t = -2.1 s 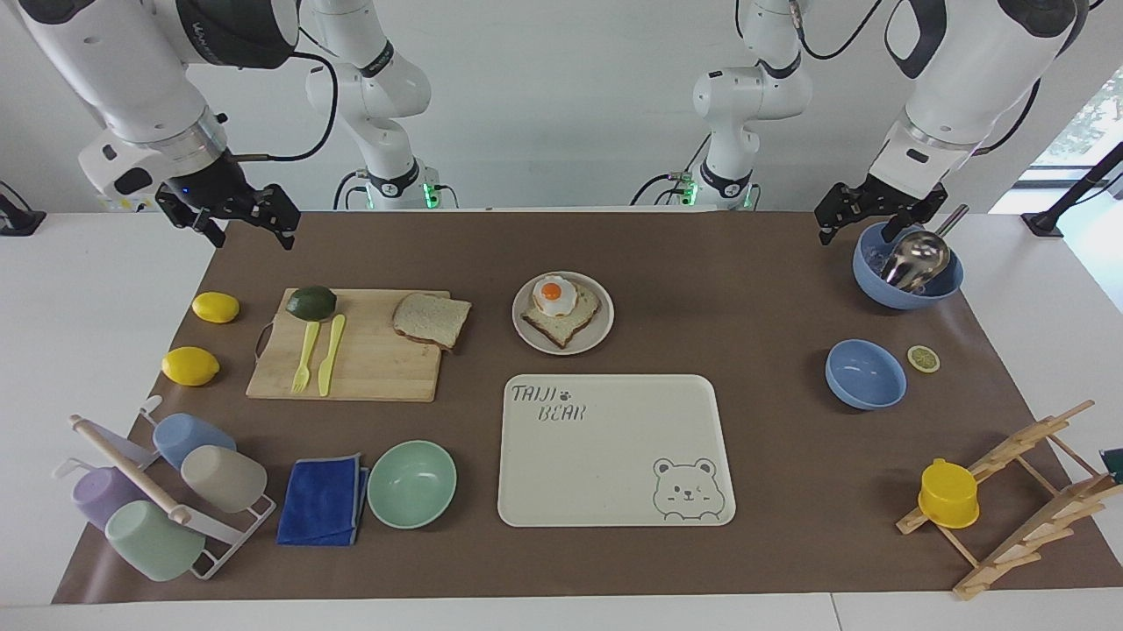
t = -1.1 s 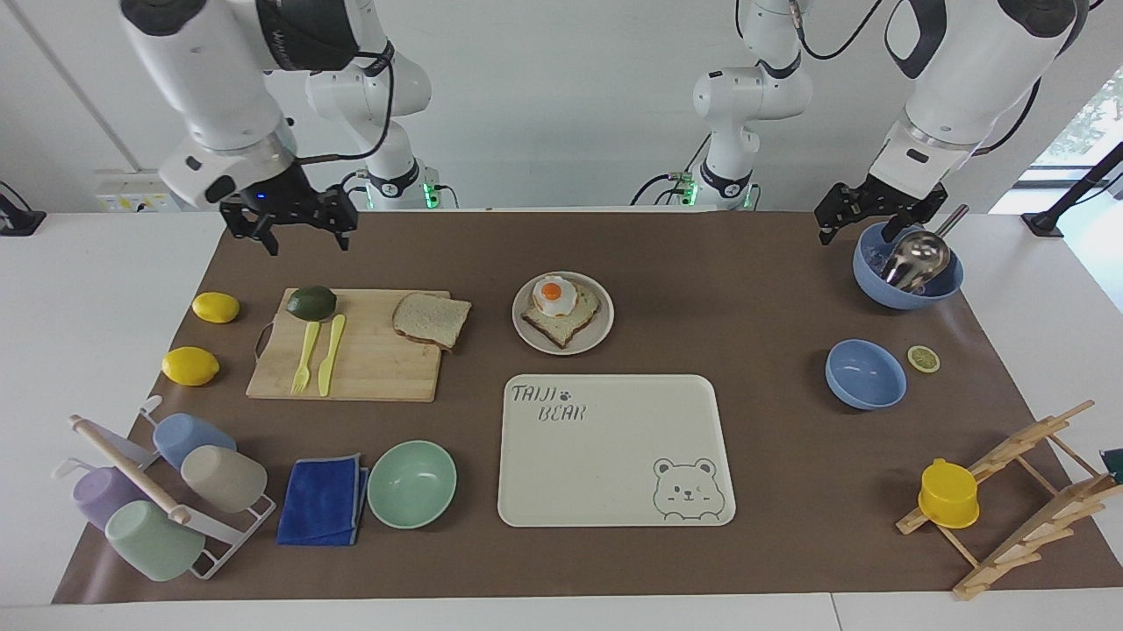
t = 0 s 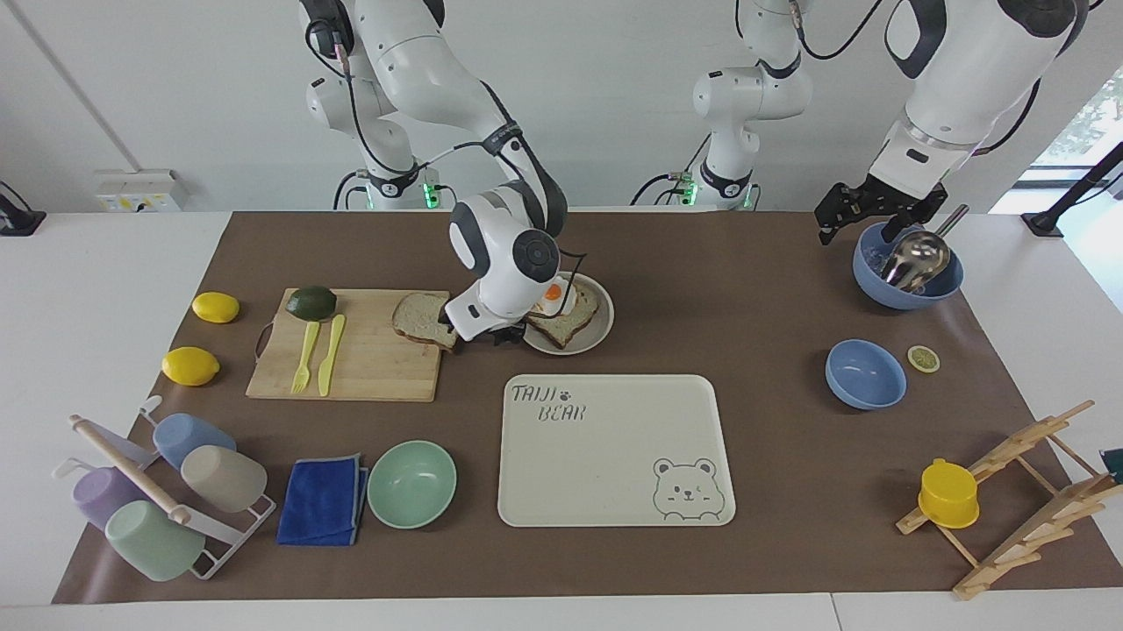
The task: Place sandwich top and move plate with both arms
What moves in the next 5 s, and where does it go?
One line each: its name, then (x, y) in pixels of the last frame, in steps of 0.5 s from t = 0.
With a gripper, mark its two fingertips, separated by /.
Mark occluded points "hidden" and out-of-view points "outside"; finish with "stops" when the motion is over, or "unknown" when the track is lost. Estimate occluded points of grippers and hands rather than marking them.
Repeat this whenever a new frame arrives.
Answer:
plain bread slice: (432, 319) (432, 319) (432, 319) (429, 319) (455, 316) (525, 298) (557, 299) stops
robot's left gripper: (828, 240)/(886, 237) (828, 240)/(886, 237) (828, 240)/(886, 237) (828, 240)/(886, 237) (828, 240)/(886, 237) (828, 240)/(886, 237) (828, 240)/(886, 237) (828, 240)/(886, 237) (827, 242)/(885, 238) (764, 258)/(819, 257) (674, 279)/(723, 278)
robot's right gripper: (451, 330)/(494, 342) (446, 320)/(481, 330) (442, 316)/(474, 324) (443, 312)/(466, 318) (471, 307)/(476, 308) (551, 274)/(555, 274) (576, 283)/(579, 282) (582, 289)/(600, 287) (492, 283)/(544, 282) (345, 245)/(405, 250) (257, 230)/(321, 231)

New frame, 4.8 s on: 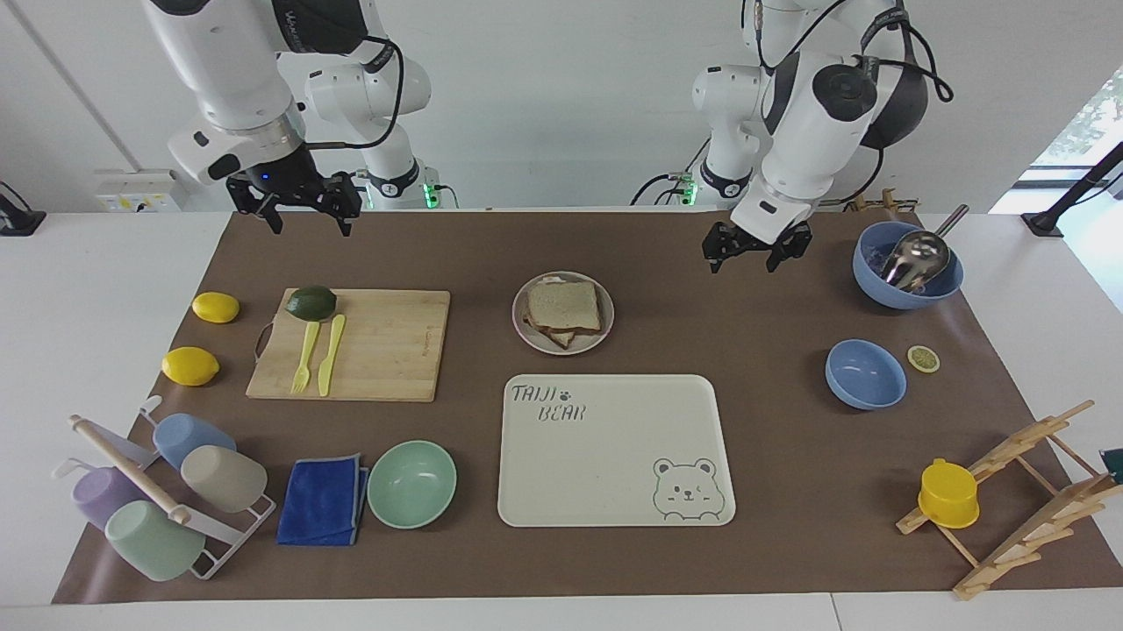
plain bread slice: (563, 305) (563, 305) (563, 305) (563, 305) (563, 305) (565, 305) (564, 301) (573, 305) (596, 315) (621, 362) (619, 415)
round white plate: (563, 312) (563, 312) (563, 312) (563, 312) (563, 312) (565, 312) (564, 309) (575, 313) (599, 321) (621, 367) (619, 422)
dark-crusted toast slice: (561, 314) (561, 314) (561, 314) (561, 314) (562, 314) (565, 314) (562, 310) (572, 314) (595, 325) (619, 373) (619, 425)
robot's left gripper: (717, 269)/(769, 267) (637, 285)/(684, 284) (611, 303)/(654, 302) (601, 303)/(637, 302) (600, 303)/(626, 302) (603, 303)/(616, 303) (604, 302)/(606, 302) (606, 302)/(608, 302) (647, 306)/(649, 306) (679, 349)/(681, 349) (668, 413)/(670, 413)
robot's right gripper: (283, 229)/(346, 232) (256, 233)/(319, 234) (250, 233)/(313, 234) (239, 225)/(303, 226) (226, 228)/(291, 228) stops

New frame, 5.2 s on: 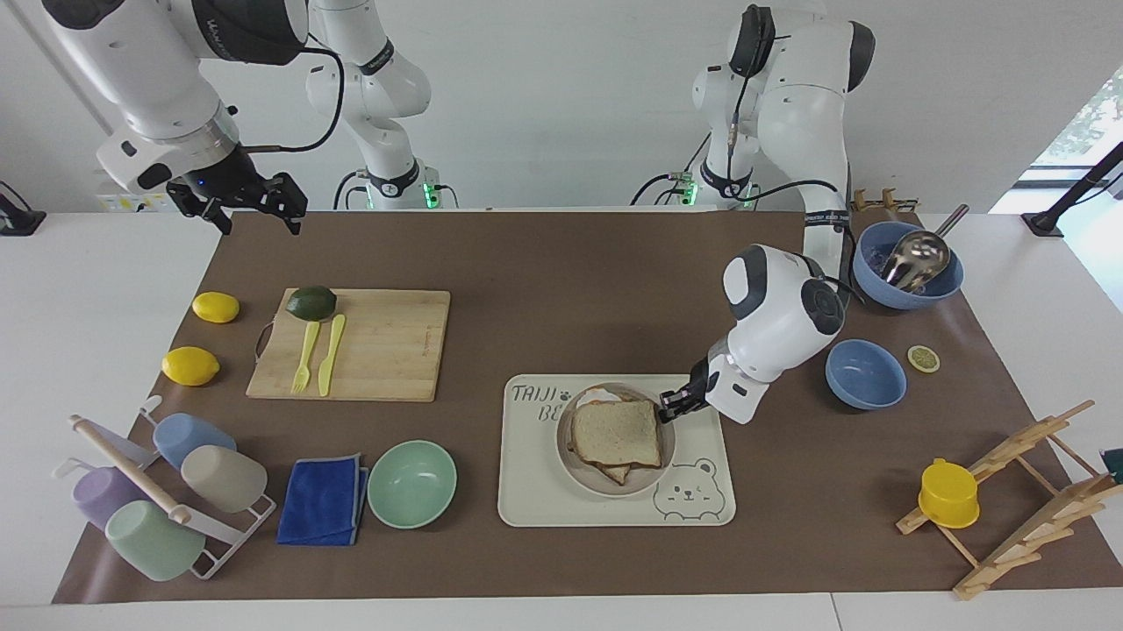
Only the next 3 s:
robot's left gripper: (664, 419)/(666, 418) (649, 417)/(652, 417) (660, 416)/(694, 411) (761, 336)/(815, 333) (806, 245)/(865, 245) (817, 212)/(874, 210) (813, 221)/(870, 219)

